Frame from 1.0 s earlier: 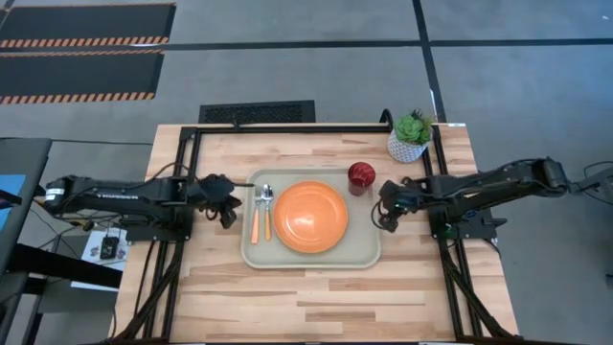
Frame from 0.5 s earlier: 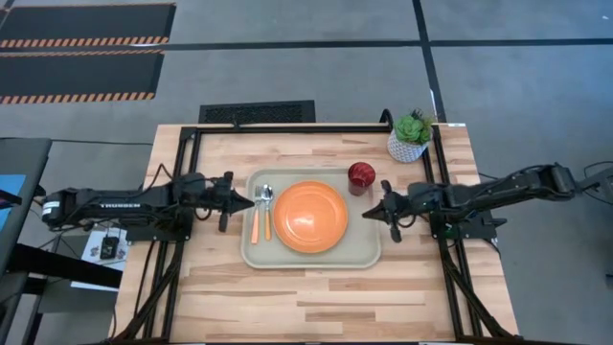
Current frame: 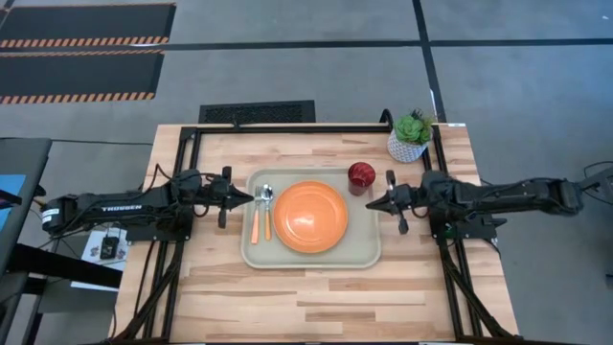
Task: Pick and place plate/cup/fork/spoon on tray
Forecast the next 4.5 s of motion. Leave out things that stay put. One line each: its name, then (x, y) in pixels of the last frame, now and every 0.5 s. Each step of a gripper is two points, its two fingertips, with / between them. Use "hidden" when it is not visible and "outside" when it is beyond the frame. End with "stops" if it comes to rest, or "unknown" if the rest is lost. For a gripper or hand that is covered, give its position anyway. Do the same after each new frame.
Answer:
robot's left gripper: (254, 198)/(254, 198) (251, 199)/(251, 199) (245, 195)/(245, 195) (238, 186)/(238, 186) stops
robot's right gripper: (366, 207)/(366, 207) (373, 202)/(373, 202) (379, 199)/(379, 198) (384, 193)/(384, 193) stops

